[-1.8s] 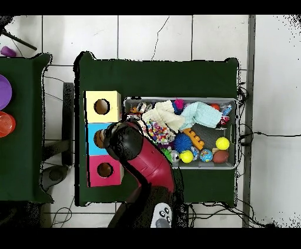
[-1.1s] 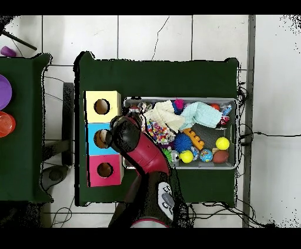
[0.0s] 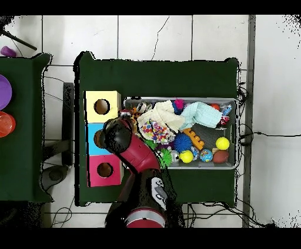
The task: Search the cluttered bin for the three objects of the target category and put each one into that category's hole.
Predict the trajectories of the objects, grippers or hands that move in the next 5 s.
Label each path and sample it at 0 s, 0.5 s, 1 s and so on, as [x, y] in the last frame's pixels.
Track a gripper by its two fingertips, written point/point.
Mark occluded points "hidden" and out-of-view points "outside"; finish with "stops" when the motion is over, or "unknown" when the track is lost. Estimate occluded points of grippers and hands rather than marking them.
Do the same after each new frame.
gripper: [130, 112]/[131, 121] [137, 112]/[138, 121] [137, 116]/[138, 124] [136, 116]/[137, 124] [136, 117]/[137, 125] [135, 120]/[136, 127] [135, 124]/[135, 124] [135, 124]/[135, 124] [130, 133]/[130, 133] [122, 137]/[122, 137] [129, 132]/[129, 132]

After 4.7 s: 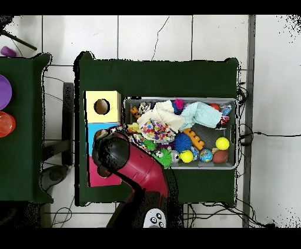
yellow plush toy: [133, 127] [133, 127] hidden hidden hidden [136, 123] [136, 122] [137, 123] [136, 123] [126, 132] [126, 134]
gripper: [124, 135]/[124, 135] [134, 130]/[134, 130] [149, 120]/[149, 120] [143, 116]/[145, 125] [132, 119]/[134, 128] [128, 119]/[130, 128] [130, 121]/[132, 129] [132, 126]/[132, 126] [131, 125]/[131, 125] [122, 137]/[122, 137] [121, 139]/[121, 140]

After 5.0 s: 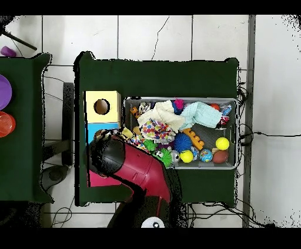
yellow plush toy: [126, 134] [129, 128] [129, 126] [124, 125] [114, 134] [117, 141] [133, 141] [140, 136] [138, 134] [128, 132] [123, 131]
gripper: [121, 139]/[121, 140] [124, 134]/[124, 134] [123, 131]/[123, 132] [119, 129]/[120, 129] [107, 140]/[107, 140] [110, 146]/[110, 146] [128, 146]/[128, 146] [134, 138]/[134, 139] [133, 135]/[133, 136] [123, 134]/[123, 134] [120, 134]/[120, 134]

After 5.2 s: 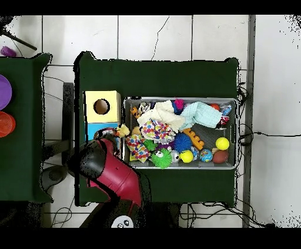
yellow plush toy: [122, 131] [121, 126] [122, 122] [121, 121] [118, 132] [118, 143] [118, 155] [117, 168] [115, 172] [116, 171] [116, 165]
gripper: [118, 134]/[118, 134] [116, 131]/[116, 131] [119, 122]/[119, 122] [118, 123]/[118, 123] [115, 135]/[115, 136] [113, 147]/[113, 147] [113, 158]/[113, 158] [113, 172]/[113, 172] [110, 174]/[110, 174] [111, 172]/[111, 173] [112, 168]/[112, 168]

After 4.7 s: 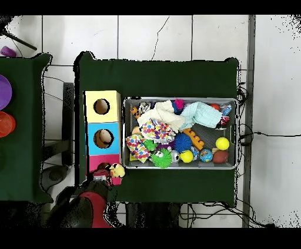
yellow plush toy: [116, 171] [115, 162] [111, 148] [115, 140] [138, 127] [135, 122] [135, 122] [135, 122] hidden hidden hidden
gripper: [112, 172]/[112, 172] [111, 162]/[111, 163] [107, 148]/[107, 148] [111, 139]/[111, 142] [116, 134]/[116, 144] [114, 134]/[115, 144] [121, 126]/[121, 136] [137, 112]/[137, 123] [148, 104]/[147, 115] [146, 99]/[147, 110] [141, 93]/[143, 103]

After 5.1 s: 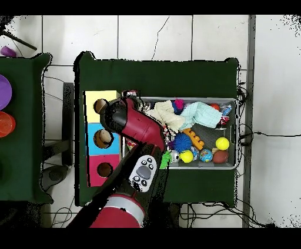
gripper: [139, 93]/[141, 102] [135, 95]/[137, 104] [129, 97]/[131, 106] [131, 97]/[133, 106] [138, 101]/[140, 110] [133, 107]/[135, 115] [128, 115]/[130, 124] [130, 119]/[132, 127] [134, 120]/[136, 129] [135, 118]/[137, 125] [136, 122]/[136, 122]

